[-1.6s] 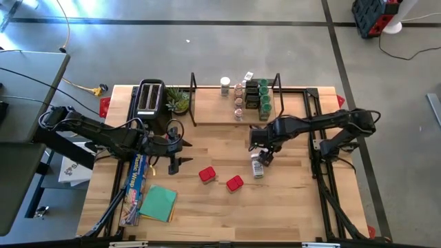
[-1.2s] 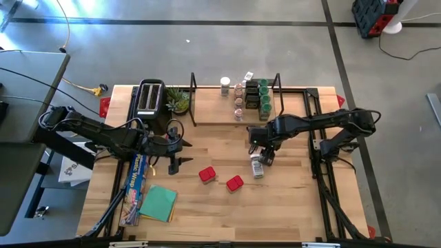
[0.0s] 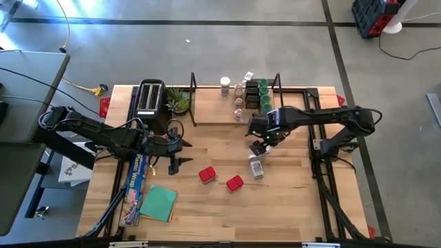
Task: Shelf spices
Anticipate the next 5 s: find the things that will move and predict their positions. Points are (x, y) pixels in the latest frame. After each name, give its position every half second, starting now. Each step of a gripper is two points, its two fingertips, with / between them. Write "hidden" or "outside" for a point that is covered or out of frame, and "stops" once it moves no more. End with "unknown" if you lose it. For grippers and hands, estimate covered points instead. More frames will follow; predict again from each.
white-capped spice bottle: (265, 153) (265, 153) (265, 153) (265, 153) (265, 153) (265, 153) (265, 153) (265, 153) (264, 152) (262, 150) (251, 143)
robot's right gripper: (260, 150)/(270, 143) (258, 151)/(266, 146) (259, 152)/(260, 146) (253, 148)/(257, 143) (258, 146)/(262, 141) (261, 152)/(272, 144) (260, 151)/(271, 146) (259, 151)/(263, 146) (254, 144)/(257, 137) (260, 152)/(266, 143) (260, 153)/(264, 145)

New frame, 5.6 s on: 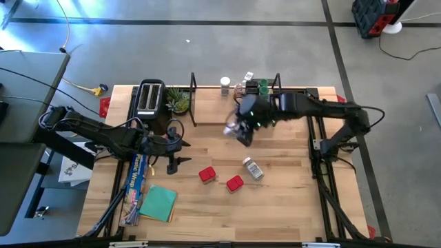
white-capped spice bottle: (232, 129) (223, 107) (226, 105) (227, 102) (227, 99) (227, 97) stops
robot's left gripper: (191, 146)/(191, 158) (187, 141)/(188, 153) (187, 141)/(188, 153) (187, 141)/(188, 153) (187, 141)/(188, 153) (187, 141)/(188, 154) (187, 141)/(188, 154) (187, 137)/(189, 149) stops
robot's right gripper: (236, 131)/(240, 124) (223, 110)/(224, 102) (227, 106)/(228, 98) (228, 100)/(228, 89) (229, 98)/(232, 90) (234, 96)/(236, 94) (231, 93)/(233, 91) (223, 93)/(224, 90) (211, 99)/(211, 98) (216, 97)/(216, 96) (216, 94)/(217, 93)

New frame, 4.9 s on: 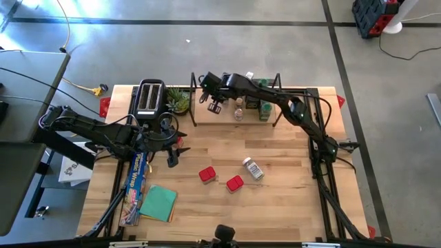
robot's left gripper: (187, 135)/(190, 147) (186, 136)/(189, 148) (181, 136)/(185, 148) (195, 131)/(198, 143) (217, 107)/(217, 107) (218, 93)/(218, 94) (219, 88)/(219, 88) (212, 86)/(212, 86) (189, 111)/(189, 111) (183, 119)/(183, 119) (183, 119)/(183, 119)
robot's right gripper: (217, 95)/(218, 94) (216, 88)/(216, 87) (238, 93)/(238, 93) (249, 116)/(249, 116) (240, 128)/(240, 128) (239, 129)/(239, 129) (239, 129)/(239, 129) (241, 132)/(241, 132) (242, 156)/(243, 152) (242, 162)/(250, 154) (242, 167)/(250, 159)

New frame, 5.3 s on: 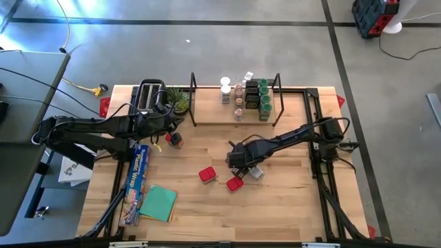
white-capped spice bottle: (254, 169) (243, 150) (242, 150) (243, 153) (244, 154) (245, 154) (239, 146) (230, 131) (220, 117) (222, 106) (225, 104)
robot's right gripper: (244, 166)/(249, 160) (239, 149)/(245, 144) (238, 145)/(244, 140) (234, 152)/(242, 143) (232, 153)/(241, 139) (251, 155)/(251, 141) (241, 160)/(239, 147) (230, 147)/(231, 139) (215, 121)/(216, 113) (217, 110)/(219, 102) (220, 105)/(224, 96)

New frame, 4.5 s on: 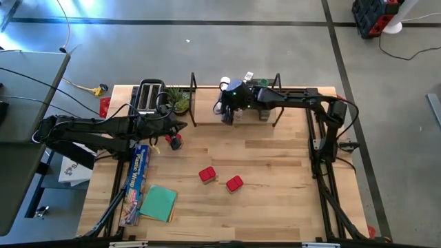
red-lidded spice tin: (174, 140) (174, 140) (174, 140) (174, 140) (174, 140) (174, 140) (174, 140) (174, 140) hidden hidden (183, 156)
robot's left gripper: (187, 124)/(187, 124) (187, 124)/(187, 124) (187, 124)/(187, 124) (187, 124)/(187, 124) (187, 124)/(187, 124) (184, 139)/(184, 139) (175, 137)/(174, 145) (172, 129)/(168, 141) (172, 140)/(170, 153) (184, 154)/(183, 165) (183, 149)/(182, 159)
robot's right gripper: (217, 110)/(219, 102) (220, 105)/(224, 96) (223, 102)/(227, 92) (226, 115)/(227, 111) (218, 107)/(220, 103) (214, 120)/(215, 115) (222, 161)/(223, 156) (238, 166)/(240, 160) (239, 165)/(241, 160) (239, 164)/(241, 159) (235, 161)/(236, 156)

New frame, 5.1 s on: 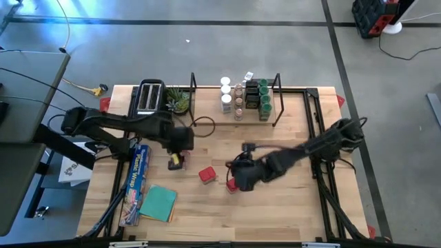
red-lidded spice tin: (235, 184) hidden hidden (227, 177) stops
red-lidded spice tin: (207, 175) (207, 175) (207, 175) (207, 175) (207, 175) (207, 175) (206, 175) (205, 161) (205, 128) (205, 95) (205, 92)
robot's left gripper: (185, 149)/(184, 160) (178, 148)/(181, 160) (176, 146)/(179, 158) (170, 142)/(174, 154) (167, 139)/(170, 152) stops
robot's right gripper: (235, 165)/(236, 160) (240, 191)/(233, 177) (236, 192)/(231, 180) (216, 157)/(215, 154) (217, 156)/(216, 151) (209, 177)/(203, 162) (208, 179)/(203, 167) (204, 176)/(201, 167) (205, 117)/(205, 108) (204, 91)/(205, 82) (204, 96)/(204, 87)

